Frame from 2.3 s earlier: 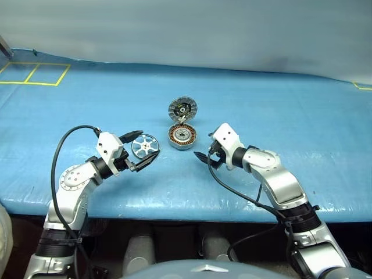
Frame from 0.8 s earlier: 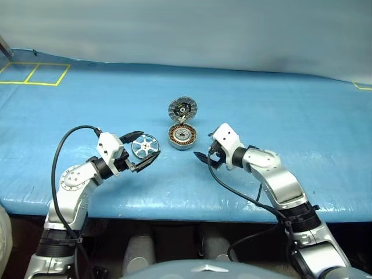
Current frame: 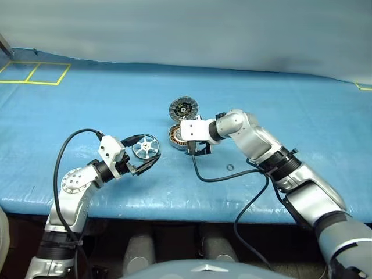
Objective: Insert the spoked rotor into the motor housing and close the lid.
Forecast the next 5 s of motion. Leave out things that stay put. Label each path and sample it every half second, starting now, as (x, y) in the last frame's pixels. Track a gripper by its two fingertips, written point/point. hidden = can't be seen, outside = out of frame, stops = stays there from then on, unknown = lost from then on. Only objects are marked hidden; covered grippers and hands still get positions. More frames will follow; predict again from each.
motor housing with hinged lid: (183, 124) (183, 124) (183, 124) (182, 124) (182, 124) (182, 124) (181, 126) (182, 133) (182, 139) stops
left gripper: (145, 135)/(161, 154) (145, 141)/(161, 159) (145, 145)/(161, 163) (146, 147)/(162, 165) (146, 148)/(162, 166) (146, 149)/(162, 167) (145, 151)/(161, 169) (145, 152)/(161, 170) (145, 152)/(161, 170) (146, 151)/(161, 170) (147, 149)/(162, 169)
right gripper: (185, 153)/(187, 125) (185, 154)/(183, 126) (184, 152)/(180, 125) (184, 152)/(179, 126) (185, 153)/(180, 127) (183, 151)/(180, 129) (181, 153)/(179, 132) (181, 160)/(179, 138) (182, 167)/(179, 144) (179, 174)/(179, 146) (185, 172)/(188, 140)

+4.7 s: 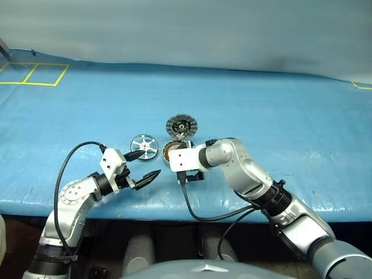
small metal ring: hidden (230, 167) (230, 167) (230, 167) (230, 168) (229, 168) (229, 168) (205, 159) (182, 152) (178, 152) (177, 152)
left gripper: (146, 151)/(161, 170) (148, 148)/(163, 168) (151, 149)/(164, 168) (154, 147)/(168, 167) (155, 146)/(168, 167) (155, 147)/(168, 167) (154, 147)/(167, 167) (153, 147)/(166, 167) stops
right gripper: (178, 177)/(178, 145) (189, 169)/(194, 137) (209, 145)/(228, 128) (216, 164)/(236, 154) (219, 169)/(235, 161) (223, 169)/(232, 163) (226, 168)/(229, 165) (203, 160)/(205, 156) (181, 153)/(185, 148) (177, 152)/(180, 149) (174, 153)/(177, 150)

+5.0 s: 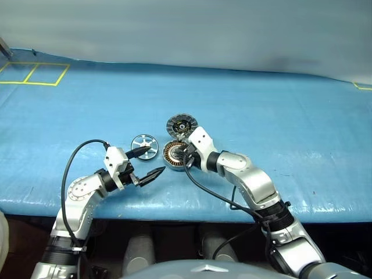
left gripper: (151, 147)/(165, 167) (151, 147)/(165, 167) (151, 147)/(165, 166) (150, 146)/(165, 165) (150, 146)/(165, 165) (150, 146)/(164, 166) (150, 148)/(164, 167) (150, 148)/(164, 167) (148, 147)/(163, 165) (142, 146)/(158, 161) (136, 144)/(154, 157)
right gripper: (174, 153)/(177, 150) (175, 153)/(178, 150) (175, 153)/(178, 149) (173, 156)/(183, 145) (173, 154)/(181, 146) (175, 152)/(178, 148) stops

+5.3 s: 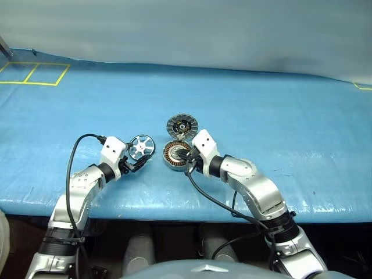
left gripper: (133, 144)/(151, 155) (133, 144)/(150, 153) (132, 145)/(149, 151) (133, 145)/(149, 151) (135, 145)/(151, 150) (138, 145)/(151, 150) (142, 146)/(149, 150) (144, 148)/(148, 152) (139, 150)/(141, 153) (133, 145)/(136, 147) (140, 136)/(140, 140)

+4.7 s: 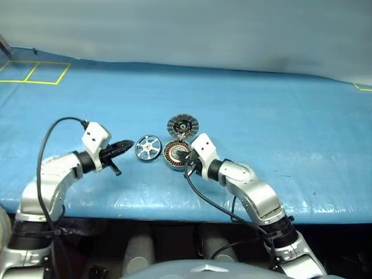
left gripper: (132, 141)/(134, 143) (145, 134)/(144, 138) (149, 142)/(146, 145) (151, 144)/(147, 147) (151, 144)/(146, 149) (154, 142)/(144, 150) (155, 143)/(145, 152) (155, 143)/(145, 151) (155, 142)/(145, 151) (155, 143)/(146, 152) (152, 144)/(146, 151)

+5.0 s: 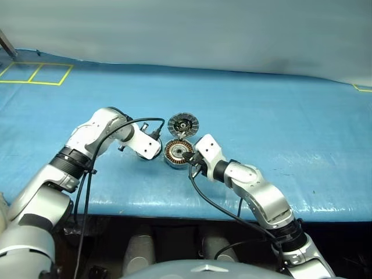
spoked rotor: (149, 147) (150, 145) (152, 143) (154, 140) (172, 142) (179, 143) (180, 146) (178, 146) (176, 146) (177, 148) (178, 150)
left gripper: (152, 144)/(146, 151) (151, 141)/(146, 149) (151, 138)/(148, 147) (151, 135)/(149, 146) (169, 135)/(166, 145) (176, 137)/(173, 146) (178, 139)/(174, 149) (176, 139)/(172, 149) (174, 139)/(171, 149) (171, 144)/(169, 155) (167, 148)/(168, 162)
right gripper: (182, 155)/(184, 152) (184, 154)/(187, 152) (188, 153)/(189, 151) (191, 153)/(192, 151) (190, 154)/(192, 152) (190, 159)/(192, 156) (192, 166)/(194, 164) (194, 166)/(195, 163) (194, 165)/(196, 163) (196, 161)/(197, 158) (197, 156)/(199, 154)

